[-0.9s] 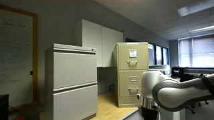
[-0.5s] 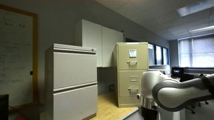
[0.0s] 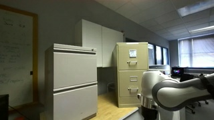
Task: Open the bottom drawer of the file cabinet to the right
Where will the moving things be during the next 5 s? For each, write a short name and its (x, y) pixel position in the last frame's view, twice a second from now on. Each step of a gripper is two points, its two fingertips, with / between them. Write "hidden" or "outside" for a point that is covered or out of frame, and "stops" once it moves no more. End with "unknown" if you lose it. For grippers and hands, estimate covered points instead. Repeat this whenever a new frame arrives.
gripper: outside outside (145, 104)/(137, 104) (139, 88)/(132, 84) (138, 86)/(132, 81) (139, 88)/(134, 82) (140, 92)/(135, 86) (137, 94)/(134, 89) (136, 92)/(135, 90) (136, 92)/(135, 91) (138, 94)/(137, 93)

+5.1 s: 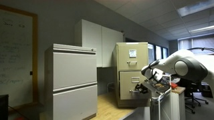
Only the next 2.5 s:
beige file cabinet drawer: (135, 85) (137, 88) (140, 90) (143, 93) stops
gripper: (138, 94)/(137, 93) (142, 97)/(140, 96) (145, 101)/(144, 101) (151, 107)/(146, 104) (150, 105)/(141, 100) (152, 105)/(142, 101)

